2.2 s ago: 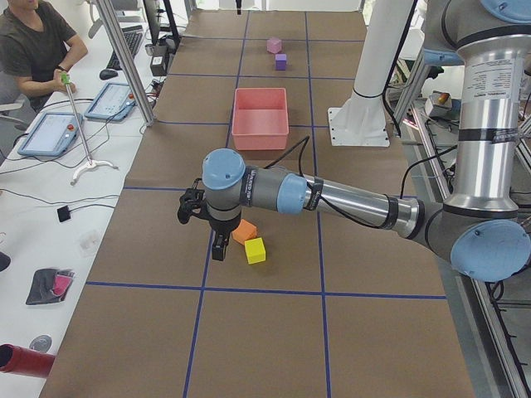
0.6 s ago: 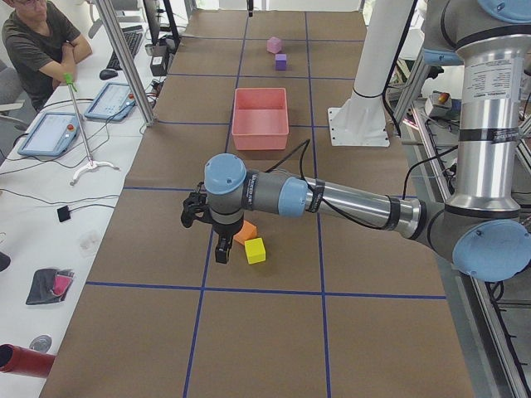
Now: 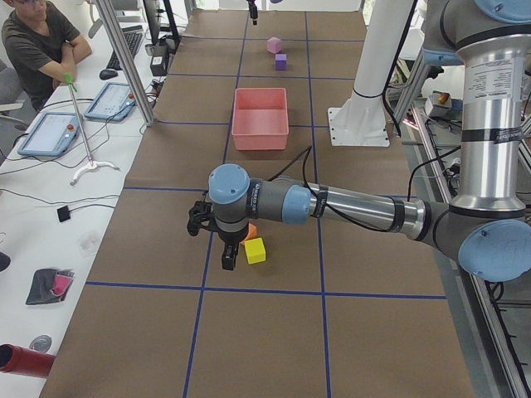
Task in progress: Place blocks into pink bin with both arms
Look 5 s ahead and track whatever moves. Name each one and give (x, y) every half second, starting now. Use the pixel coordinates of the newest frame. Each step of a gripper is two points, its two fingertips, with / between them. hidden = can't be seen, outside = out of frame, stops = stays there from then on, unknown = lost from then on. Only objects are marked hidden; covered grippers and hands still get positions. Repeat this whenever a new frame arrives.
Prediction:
pink block: (275, 46) (275, 46) (275, 46) (275, 46) (275, 46) (274, 46) (272, 46) (260, 46) (261, 55) (265, 66) (267, 81)
robot's left gripper: (231, 265)/(238, 237) (231, 255)/(238, 228) (231, 249)/(239, 223) (232, 249)/(239, 223) (232, 249)/(240, 223) (232, 249)/(240, 224) (234, 247)/(243, 224) (242, 249)/(249, 227) (238, 240)/(247, 219) (232, 232)/(243, 213) (231, 232)/(243, 213)
robot's right gripper: (255, 25)/(252, 18) (267, 34)/(263, 27) (278, 40)/(271, 33) (279, 43)/(270, 37) (278, 44)/(268, 38) (278, 45)/(269, 40) (278, 47)/(272, 43) (264, 47)/(260, 43) (256, 49)/(255, 46) (265, 68)/(266, 64) (268, 80)/(269, 75)

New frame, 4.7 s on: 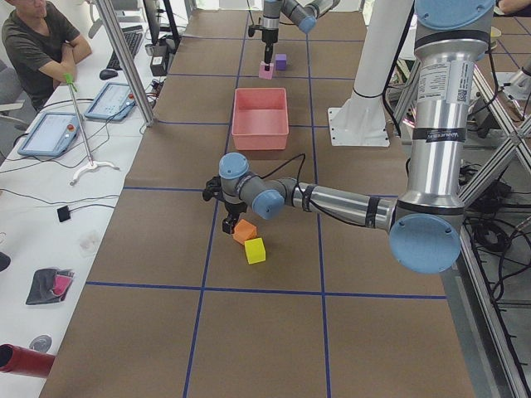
pink block: (266, 70) (268, 89) (269, 108) (269, 112) stops
orange block: (244, 232) (244, 232) (244, 232) (244, 232) (244, 232) (245, 232) (243, 199) (244, 166) (247, 131) (253, 113) (258, 117)
robot's left gripper: (231, 231)/(243, 213) (232, 232)/(243, 213) (235, 232)/(247, 214) (238, 235)/(250, 217) (238, 237)/(250, 219) (240, 238)/(249, 223) (242, 220)/(248, 209) (238, 163)/(241, 152) (245, 118)/(245, 108) (255, 116)/(255, 106) (259, 119)/(259, 111)
robot's right gripper: (267, 74)/(269, 70) (267, 87)/(269, 82) (272, 99)/(274, 92) (273, 101)/(274, 91) (273, 100)/(274, 91) (268, 92)/(270, 83) (262, 64)/(266, 56) (270, 54)/(272, 44) (272, 56)/(273, 47) (275, 60)/(276, 51) (279, 64)/(279, 55)

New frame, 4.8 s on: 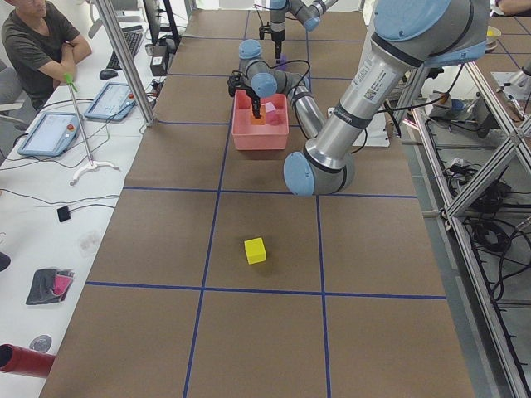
purple block: (280, 62) (280, 62) (280, 62) (277, 68) (272, 78) (273, 91) (278, 105) (279, 114) (279, 119) stops
orange block: (257, 115) (260, 120) (262, 125) stops
robot's left gripper: (257, 118)/(258, 109) (261, 122)/(261, 114) (261, 123)/(261, 108) (257, 137)/(259, 120) (246, 183)/(254, 164) (242, 222)/(249, 201) (246, 244)/(248, 222) (249, 252)/(248, 230) (248, 257)/(246, 236) (248, 260)/(246, 238) (250, 264)/(248, 241)
robot's right gripper: (278, 63)/(278, 54) (280, 65)/(280, 56) (279, 65)/(280, 59) (266, 65)/(267, 59) (261, 74)/(265, 68) (273, 101)/(277, 95) (277, 112)/(281, 106) (278, 114)/(282, 107) (277, 112)/(283, 103) (270, 93)/(277, 86) (260, 78)/(267, 71)

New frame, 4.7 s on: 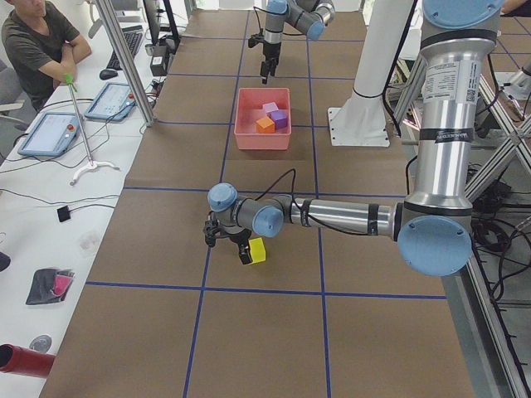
yellow block: (255, 250) (255, 244) (255, 238) hidden hidden hidden hidden (276, 123) (274, 128) (272, 133) (271, 133)
robot's left gripper: (249, 261)/(248, 239) (251, 263)/(249, 241) (252, 254)/(250, 239) (240, 200)/(237, 187) (246, 138)/(240, 127) (260, 119)/(254, 109) (272, 124)/(266, 115) (277, 129)/(270, 119) (277, 129)/(267, 115) (253, 138)/(250, 121) (234, 185)/(242, 166)
robot's right gripper: (265, 85)/(272, 77) (259, 77)/(266, 70) (254, 71)/(262, 64) (254, 58)/(259, 50) (255, 52)/(258, 43) (254, 49)/(257, 40) (254, 50)/(257, 41) (254, 50)/(257, 41) (254, 50)/(256, 41) (250, 39)/(253, 31) (251, 25)/(252, 17)

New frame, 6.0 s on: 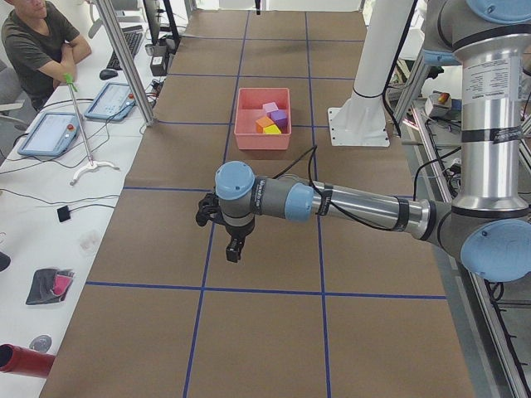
robot's left gripper: (237, 257)/(247, 230) (240, 259)/(248, 231) (238, 260)/(244, 232) (238, 271)/(243, 244) (240, 278)/(244, 250) (240, 275)/(243, 247) (239, 270)/(243, 242) stops

